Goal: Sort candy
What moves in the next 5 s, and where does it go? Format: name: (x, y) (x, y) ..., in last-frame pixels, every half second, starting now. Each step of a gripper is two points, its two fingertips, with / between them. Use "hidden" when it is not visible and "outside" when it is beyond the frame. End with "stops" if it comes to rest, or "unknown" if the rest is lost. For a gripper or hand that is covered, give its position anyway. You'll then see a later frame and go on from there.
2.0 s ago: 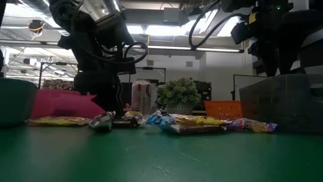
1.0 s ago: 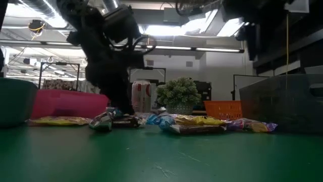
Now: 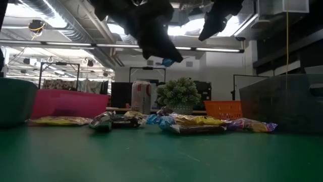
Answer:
blue lollipop: (166, 63) (178, 49) (181, 43) (182, 41) (184, 42) (188, 46) (200, 57) (219, 73) hidden hidden hidden
robot's left gripper: (180, 59)/(180, 59) (191, 43)/(191, 43) (195, 36)/(195, 36) (195, 35)/(195, 34) (195, 34)/(195, 34) (194, 36)/(197, 31) (192, 41)/(196, 33) (182, 57)/(187, 51) (174, 67)/(177, 63) (159, 82)/(159, 82) (154, 111)/(151, 113)
robot's right gripper: (204, 29)/(200, 40) (201, 32)/(199, 41) (201, 32)/(199, 41) (201, 35)/(200, 39) (201, 37)/(201, 37) (201, 36)/(201, 37) (223, 54)/(222, 54) (235, 67)/(235, 67) (237, 69)/(237, 69) (236, 70)/(236, 69) (229, 69)/(230, 69)

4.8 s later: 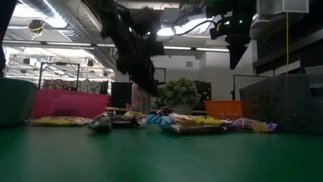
blue lollipop: (153, 116) (153, 116) (153, 116) (155, 114) (164, 101) (177, 77) (189, 62) (194, 52) (195, 51) stops
robot's left gripper: (158, 94)/(156, 95) (153, 117)/(149, 120) (151, 118)/(150, 119) (150, 119)/(150, 119) (154, 100)/(154, 100) (170, 80)/(170, 80) (182, 66)/(182, 66) (189, 56)/(189, 56) (190, 54)/(190, 54) stops
robot's right gripper: (232, 69)/(232, 68) (229, 69)/(230, 69) (229, 69)/(230, 69) (229, 69)/(230, 69) (230, 67)/(230, 69) (198, 49)/(199, 55) (198, 38)/(197, 46) (202, 37)/(200, 46) (206, 39)/(204, 48) (206, 41)/(205, 46) (205, 44)/(205, 44)

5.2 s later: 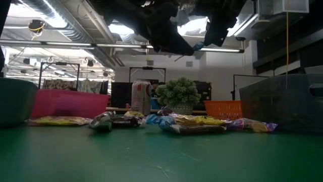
blue lollipop: (196, 49) (231, 58) (246, 67) (238, 74) (236, 76) hidden hidden hidden hidden hidden hidden
robot's left gripper: (191, 52)/(192, 51) (192, 50)/(194, 47) (191, 51)/(194, 47) (191, 51)/(194, 48) (191, 51)/(194, 48) (192, 51)/(195, 46) (173, 54)/(174, 48) (137, 76)/(134, 69) (130, 105)/(126, 104) (128, 120)/(124, 123) (127, 125)/(125, 127)
robot's right gripper: (205, 43)/(205, 44) (228, 52)/(228, 52) (255, 58)/(255, 58) (240, 69)/(240, 69) (240, 71)/(240, 71) (240, 72)/(240, 71) (240, 72)/(239, 71) (230, 70)/(230, 71) (225, 69)/(225, 70) stops

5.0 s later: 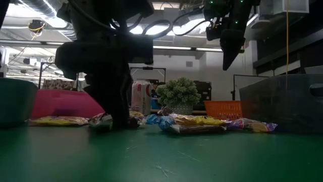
brown candy bar: (125, 122) (130, 120) (165, 104) (180, 81) (195, 59) (201, 50) (201, 50) (219, 53) (256, 60) (270, 62) (270, 62)
robot's left gripper: (127, 125)/(125, 127) (139, 121)/(139, 122) (174, 101)/(176, 101) (199, 64)/(201, 64) (204, 44)/(206, 44) (204, 42)/(206, 41) (204, 42)/(206, 41) (202, 43)/(209, 41) (201, 46)/(209, 44) (201, 47)/(209, 44) (194, 38)/(201, 34)
robot's right gripper: (224, 69)/(225, 70) (225, 64)/(225, 66) (215, 40)/(213, 47) (207, 37)/(208, 44) (207, 37)/(208, 45) (206, 36)/(208, 44) (207, 40)/(207, 40) (213, 43)/(213, 43) (268, 49)/(267, 50) (269, 49)/(269, 50) (268, 49)/(268, 53)

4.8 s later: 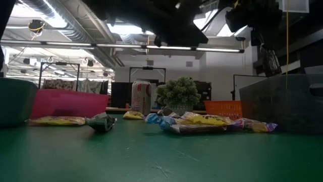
brown and silver candy bar: (101, 122) (101, 122) (101, 122) (101, 122) (103, 122) (104, 122) (121, 108) (150, 84) (178, 61) (192, 46) (194, 41)
robot's left gripper: (198, 42)/(206, 39) (190, 48)/(195, 44) (151, 85)/(148, 79) (126, 85)/(104, 82) (120, 115)/(97, 120) (117, 127)/(99, 131) (126, 115)/(123, 116) (178, 73)/(179, 73) (194, 51)/(196, 50) (199, 39)/(201, 38) (199, 38)/(201, 37)
robot's right gripper: (269, 49)/(269, 50) (267, 50)/(266, 55) (263, 50)/(263, 55) (258, 50)/(258, 55) (257, 50)/(256, 55) (251, 49)/(251, 55) (231, 45)/(232, 51) (206, 33)/(206, 40) (204, 32)/(204, 39) (201, 30)/(200, 36) (199, 23)/(198, 31)

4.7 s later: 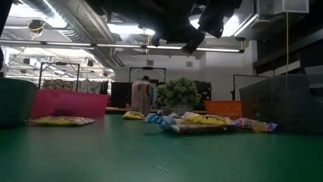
brown and silver candy bar: (194, 42) (194, 41) (195, 39) (195, 38) (196, 38) (196, 37) (200, 37) (223, 43) (259, 51) hidden hidden
robot's left gripper: (199, 39)/(200, 38) (199, 36)/(201, 35) (200, 35)/(201, 34) (201, 33)/(203, 32) (201, 32)/(203, 31) (201, 31)/(203, 30) (200, 32)/(204, 29) (196, 42)/(203, 38) (192, 50)/(199, 47) (181, 54)/(186, 50) (102, 89)/(102, 86)
robot's right gripper: (199, 24)/(198, 32) (199, 23)/(198, 31) (199, 23)/(198, 31) (201, 27)/(200, 34) (202, 26)/(200, 33) (201, 29)/(201, 29) (201, 29)/(201, 29) (235, 43)/(235, 44) (271, 46)/(271, 46) (271, 45)/(268, 51) (264, 45)/(260, 53)

